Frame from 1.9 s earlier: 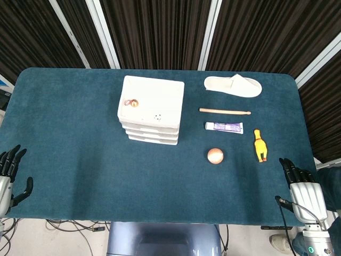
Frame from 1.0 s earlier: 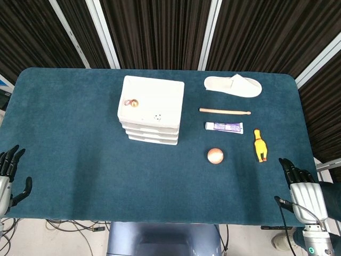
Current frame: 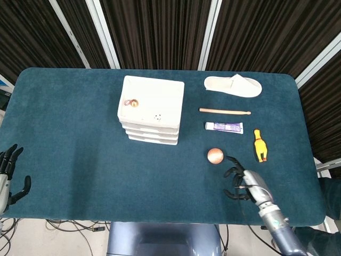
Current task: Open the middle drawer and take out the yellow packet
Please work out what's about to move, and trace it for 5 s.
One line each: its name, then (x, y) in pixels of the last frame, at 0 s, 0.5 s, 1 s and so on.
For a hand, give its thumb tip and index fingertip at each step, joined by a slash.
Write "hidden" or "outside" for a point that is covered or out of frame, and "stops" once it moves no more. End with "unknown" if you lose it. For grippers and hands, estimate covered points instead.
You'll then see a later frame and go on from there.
right robot hand: (224, 190)/(226, 157) (192, 186)/(193, 154) (169, 181)/(169, 151) (161, 172)/(162, 144) (156, 164)/(159, 138) (152, 161)/(155, 136) (147, 159)/(150, 135) (143, 158)/(146, 135) (141, 157)/(143, 134) stops

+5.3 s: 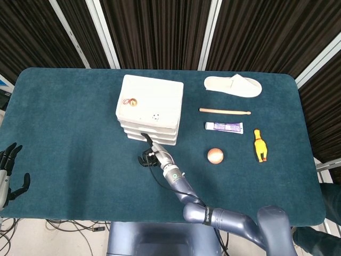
clear plastic drawer: (151, 120) (150, 124) (149, 127) (149, 127) (149, 127) (149, 127) (149, 127) (149, 127) (148, 129) (147, 134) (146, 139)
right robot hand: (139, 157)/(141, 134) (137, 162)/(138, 139) (138, 167)/(137, 144) (139, 171)/(137, 148) (143, 169)/(140, 143) (148, 163)/(145, 138) (150, 164)/(147, 139) (149, 165)/(147, 141) (146, 164)/(143, 143) (145, 168)/(142, 148) (145, 172)/(142, 152)

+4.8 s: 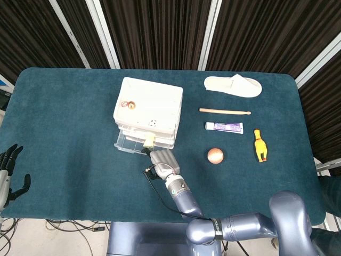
clear plastic drawer: (147, 137) (146, 141) (145, 143) stops
yellow packet: (149, 141) (149, 144) (149, 147) (148, 148) (148, 149) (148, 149) (148, 149) hidden hidden hidden hidden
right robot hand: (145, 171)/(142, 151) (145, 174)/(142, 155) (145, 177)/(142, 158) (145, 178)/(142, 159) (146, 178)/(142, 156) (148, 172)/(143, 146) (147, 163)/(139, 139) (143, 158)/(133, 137) (142, 157)/(130, 140) (143, 157)/(131, 143) (143, 156)/(131, 143)

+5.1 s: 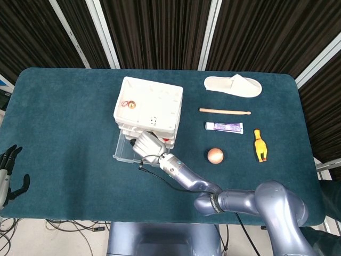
right robot hand: (143, 156)/(131, 142) (144, 155)/(132, 149) (145, 154)/(135, 149) (147, 152)/(139, 149) (147, 152)/(141, 148) (147, 152)/(142, 149) (145, 150)/(139, 146) (159, 149)/(153, 145) (185, 150)/(179, 145) (193, 154)/(187, 149) (194, 157)/(186, 147)

